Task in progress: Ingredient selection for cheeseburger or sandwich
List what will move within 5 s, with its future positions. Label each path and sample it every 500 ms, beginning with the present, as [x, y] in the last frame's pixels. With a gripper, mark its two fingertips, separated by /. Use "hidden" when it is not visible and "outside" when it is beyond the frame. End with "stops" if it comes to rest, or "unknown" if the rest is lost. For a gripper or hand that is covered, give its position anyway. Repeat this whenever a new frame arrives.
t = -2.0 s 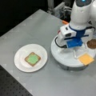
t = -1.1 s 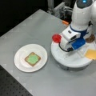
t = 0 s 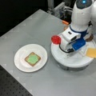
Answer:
gripper: [70, 50]/[80, 44] [70, 48]/[81, 43] [70, 45]/[83, 41] [69, 37]/[83, 36] [64, 32]/[77, 34] [58, 27]/[70, 31] [50, 25]/[60, 29] [45, 25]/[53, 30] [46, 29]/[54, 32] [47, 31]/[54, 31] [48, 35]/[53, 31]

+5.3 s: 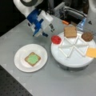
red tomato slice: [56, 40] [56, 40] [56, 40] [56, 40] [56, 40] [56, 40] [56, 40] [56, 40] [56, 40] [57, 39] [54, 38]
gripper: [48, 36]/[54, 32] [49, 40]/[55, 35] [49, 42]/[54, 36] [50, 40]/[55, 33] [51, 40]/[55, 33] [52, 40]/[57, 33] [53, 41]/[57, 33] [53, 41]/[57, 34] [53, 40]/[56, 34] [54, 38]/[55, 36] [54, 38]/[54, 37]

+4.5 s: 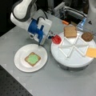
red tomato slice: [57, 39] [54, 38] [52, 37] [48, 35] [43, 35] [37, 40] [33, 44] [29, 47] [27, 49] [28, 50] [28, 51]
gripper: [54, 38]/[55, 36] [54, 38]/[54, 37] [51, 37]/[52, 36] [45, 33]/[45, 33] [41, 34]/[41, 33] [35, 38]/[35, 37] [30, 44]/[31, 43] [27, 45]/[27, 45] [26, 47]/[26, 47] [26, 48]/[27, 47] [26, 49]/[27, 49]

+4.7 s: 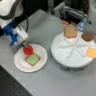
red tomato slice: [28, 50] [28, 52] [28, 54] [29, 55] [29, 56] [30, 56] [30, 56] [31, 57] [33, 59] stops
gripper: [27, 48]/[27, 48] [26, 50]/[27, 49] [26, 51]/[27, 51] [27, 54]/[28, 54] [27, 54]/[28, 54] [28, 54]/[29, 54] [29, 54]/[29, 54] [29, 54]/[29, 54] [29, 54]/[30, 54] [27, 55]/[31, 53] [26, 52]/[30, 50]

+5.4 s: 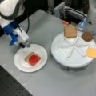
gripper: [25, 48]/[29, 47] [26, 43]/[31, 44] [37, 38]/[46, 40] [49, 36]/[59, 39] [57, 35]/[68, 40] [61, 36]/[72, 41] [66, 36]/[77, 42] [68, 36]/[80, 42] [68, 38]/[80, 44] [68, 40]/[79, 46] [67, 42]/[79, 47]

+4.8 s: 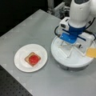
yellow cheese slice: [92, 53] [92, 53] [92, 53] [92, 53] [92, 53] [92, 53] [92, 53] [92, 53] [93, 52] [93, 51] [93, 49]
gripper: [68, 41]/[79, 47] [67, 42]/[79, 47] [67, 42]/[79, 47] [67, 42]/[80, 47] [68, 42]/[80, 47] [68, 42]/[81, 47] [68, 43]/[81, 47] [68, 43]/[80, 48] [68, 43]/[80, 47] [68, 45]/[81, 48] [67, 46]/[81, 47]

